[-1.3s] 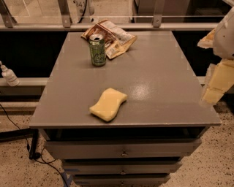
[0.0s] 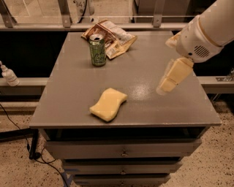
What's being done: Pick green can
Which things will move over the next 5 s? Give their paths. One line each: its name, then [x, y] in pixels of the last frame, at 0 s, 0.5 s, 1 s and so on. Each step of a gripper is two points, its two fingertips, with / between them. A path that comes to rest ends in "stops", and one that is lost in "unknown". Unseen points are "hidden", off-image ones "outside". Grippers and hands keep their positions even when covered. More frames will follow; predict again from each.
green soda can: [98, 50] [98, 50] [98, 50] [98, 50] [98, 50] [98, 50] [98, 50] [98, 50] [98, 50] [95, 51] [90, 46]
robot gripper: [160, 92]/[167, 43] [146, 88]/[156, 41] [132, 83]/[145, 38] [119, 82]/[135, 39] [105, 75]/[122, 36] [94, 63]/[114, 31] [87, 56]/[110, 28] [84, 57]/[107, 30] [83, 56]/[103, 34] [83, 53]/[96, 37] [80, 46]/[91, 33]

